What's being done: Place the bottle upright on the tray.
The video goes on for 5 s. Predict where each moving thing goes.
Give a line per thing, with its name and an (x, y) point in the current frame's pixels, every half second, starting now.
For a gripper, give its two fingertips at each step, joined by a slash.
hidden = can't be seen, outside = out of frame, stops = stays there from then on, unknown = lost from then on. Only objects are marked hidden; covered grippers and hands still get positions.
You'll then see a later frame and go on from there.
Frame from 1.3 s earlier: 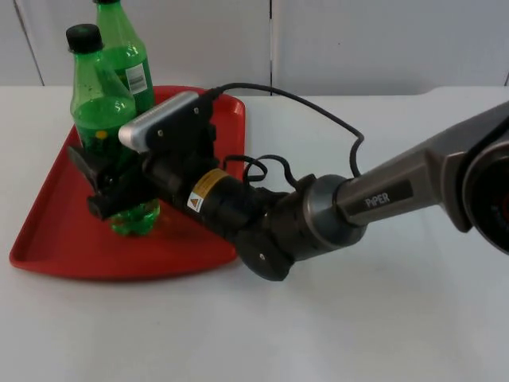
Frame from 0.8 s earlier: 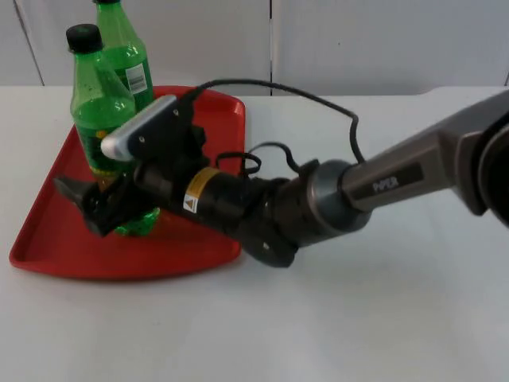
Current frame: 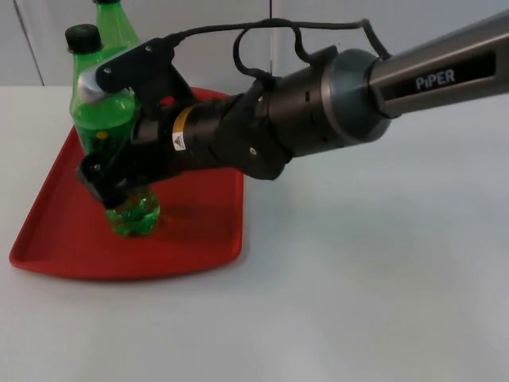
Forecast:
robot's right gripper: (88, 169)/(146, 132) (106, 178)/(164, 140) (116, 210)/(176, 170) (133, 218)/(193, 175) (156, 175)/(216, 130) (163, 79)/(233, 38) (229, 72)/(306, 32) (336, 106)/(405, 59) (500, 105)/outside outside outside

